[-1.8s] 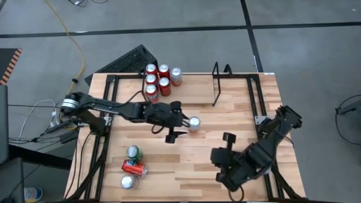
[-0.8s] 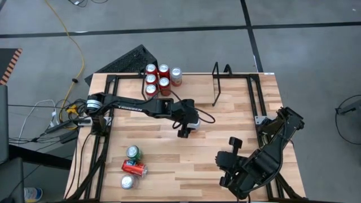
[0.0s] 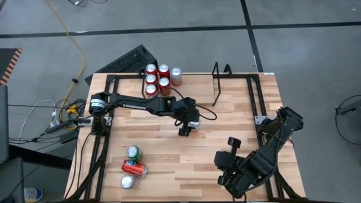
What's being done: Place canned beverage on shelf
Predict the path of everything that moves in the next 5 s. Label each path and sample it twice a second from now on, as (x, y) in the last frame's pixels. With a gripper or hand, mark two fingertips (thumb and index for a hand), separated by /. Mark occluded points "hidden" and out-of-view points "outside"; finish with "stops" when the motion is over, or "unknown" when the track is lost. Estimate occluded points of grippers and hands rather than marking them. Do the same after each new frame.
silver soda can: (194, 125) (193, 125) (189, 114) (184, 102) (179, 91) (179, 89) stops
robot's left gripper: (198, 116)/(196, 128) (197, 119)/(195, 130) (192, 121)/(189, 131) (183, 97)/(179, 108) (183, 84)/(180, 95) (182, 82)/(179, 92) (181, 81)/(179, 91) stops

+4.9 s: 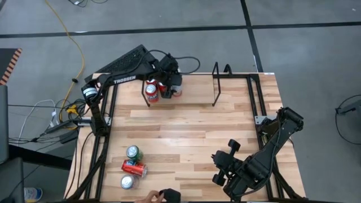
silver soda can: hidden hidden hidden hidden hidden hidden hidden (261, 167) (259, 167) (254, 165) (247, 164)
human hand: (163, 194)/(159, 197) (163, 199)/(161, 195) (162, 201)/(163, 195) (161, 202)/(164, 196) (162, 202)/(166, 197) outside outside outside outside outside outside
robot's left gripper: (179, 80)/(177, 91) (179, 81)/(177, 92) (179, 81)/(177, 92) (180, 81)/(178, 94) (182, 81)/(180, 94) (188, 79)/(185, 94) (185, 103)/(181, 117) (178, 122)/(171, 136) (176, 124)/(167, 139) (172, 121)/(163, 136) (171, 118)/(162, 133)
robot's right gripper: (212, 155)/(212, 155) (212, 156)/(212, 156) (212, 157)/(212, 157) (212, 157)/(212, 157) (212, 157)/(212, 157) (217, 156)/(217, 156) (243, 173)/(245, 170) (253, 184)/(263, 174) (263, 173)/(274, 166) (261, 173)/(271, 165) (257, 172)/(267, 165)

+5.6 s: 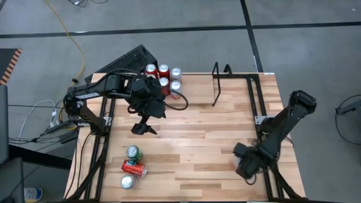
silver soda can: (240, 161) (218, 154) (194, 143) (184, 137) stops
robot's left gripper: (165, 118)/(157, 134) (156, 122)/(147, 137) (145, 126)/(133, 142) (145, 128)/(133, 144) (145, 128)/(133, 144) (147, 123)/(136, 140) (161, 134)/(150, 148) (171, 129)/(165, 143) (178, 113)/(178, 128) (184, 122)/(176, 136) (190, 131)/(179, 142)
robot's right gripper: (242, 165)/(246, 158) (223, 157)/(222, 148) (206, 145)/(201, 138) (191, 137)/(185, 130) (191, 135)/(182, 127) (188, 142)/(180, 131) (204, 163)/(201, 147) (209, 178)/(210, 161) (208, 180)/(210, 163) stops

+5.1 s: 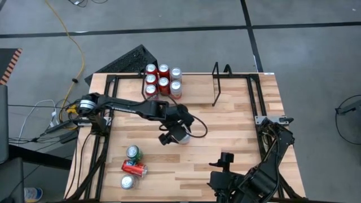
silver soda can: (184, 137) (184, 137) (184, 136) (183, 128) (182, 110) (180, 103) (178, 99) (175, 94) stops
robot's left gripper: (190, 132)/(179, 142) (192, 131)/(181, 140) (189, 132)/(180, 140) (187, 124)/(182, 134) (183, 103)/(182, 114) (177, 95)/(176, 106) (175, 89)/(175, 100) stops

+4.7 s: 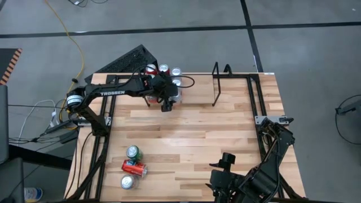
robot's left gripper: (175, 89)/(176, 100) (175, 88)/(176, 99) (176, 88)/(177, 98) (176, 89)/(176, 100) (176, 88)/(176, 101) (175, 89)/(175, 102) (174, 85)/(175, 98) (172, 84)/(173, 98) (169, 88)/(170, 103) (154, 94)/(154, 111) (138, 92)/(138, 110)
robot's right gripper: (207, 182)/(210, 165) (207, 182)/(210, 165) (207, 182)/(210, 165) (206, 182)/(210, 165) (206, 183)/(210, 167) (206, 183)/(210, 167) (206, 184)/(209, 168) (206, 185)/(209, 168) (205, 183)/(208, 166) (188, 137)/(193, 124) (177, 122)/(177, 121)

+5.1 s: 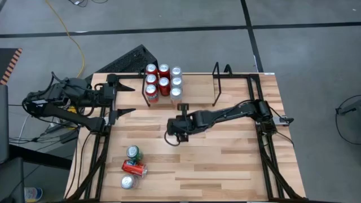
robot's left gripper: (136, 91)/(136, 109) (134, 90)/(135, 108) (134, 91)/(135, 108) (134, 91)/(135, 108) (133, 93)/(134, 109) (135, 122)/(132, 137) (126, 133)/(125, 150) (127, 136)/(127, 153) (133, 142)/(131, 158) (136, 144)/(133, 159) (135, 143)/(133, 157)
robot's right gripper: (176, 119)/(176, 119) (175, 106)/(175, 106) (176, 102)/(176, 102) (178, 98)/(178, 98) (181, 100)/(181, 100) (188, 119)/(188, 118) (200, 146)/(200, 137) (196, 154)/(197, 141) (193, 153)/(194, 141) stops

